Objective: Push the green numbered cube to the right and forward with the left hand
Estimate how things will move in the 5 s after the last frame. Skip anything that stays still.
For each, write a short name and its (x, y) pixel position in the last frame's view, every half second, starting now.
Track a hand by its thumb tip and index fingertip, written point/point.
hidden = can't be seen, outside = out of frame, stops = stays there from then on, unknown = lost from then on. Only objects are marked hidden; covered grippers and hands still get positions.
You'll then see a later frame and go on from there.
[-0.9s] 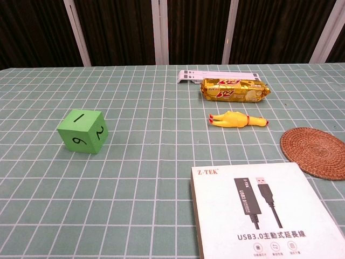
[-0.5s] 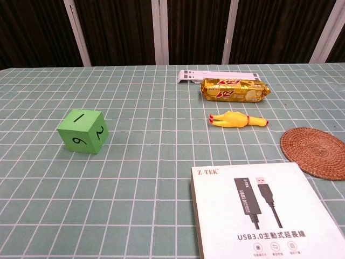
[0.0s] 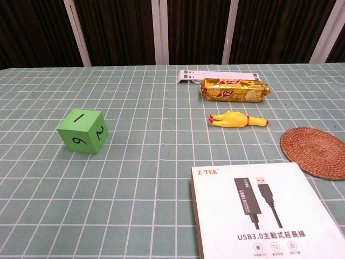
green numbered cube: (83, 131) (83, 131) (83, 131) (83, 131) (83, 131) (93, 132) (106, 133) (117, 132) (123, 130) (124, 127) (126, 123)
left robot hand: outside outside (0, 120)/(8, 104) (14, 127)/(33, 113) (35, 137)/(59, 124) (47, 144)/(71, 130) (63, 149)/(90, 135) (83, 151)/(108, 137) (106, 152)/(129, 137) (116, 143)/(135, 129) (125, 134)/(141, 120)

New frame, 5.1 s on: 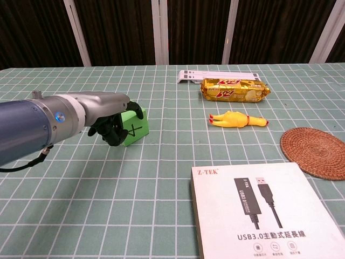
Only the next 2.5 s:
green numbered cube: (126, 122) (118, 117) (113, 115) stops
left robot hand: (127, 132)/(142, 118) (121, 124)/(134, 111) (123, 117)/(135, 103) (108, 103)/(124, 79) (76, 89)/(97, 51) outside

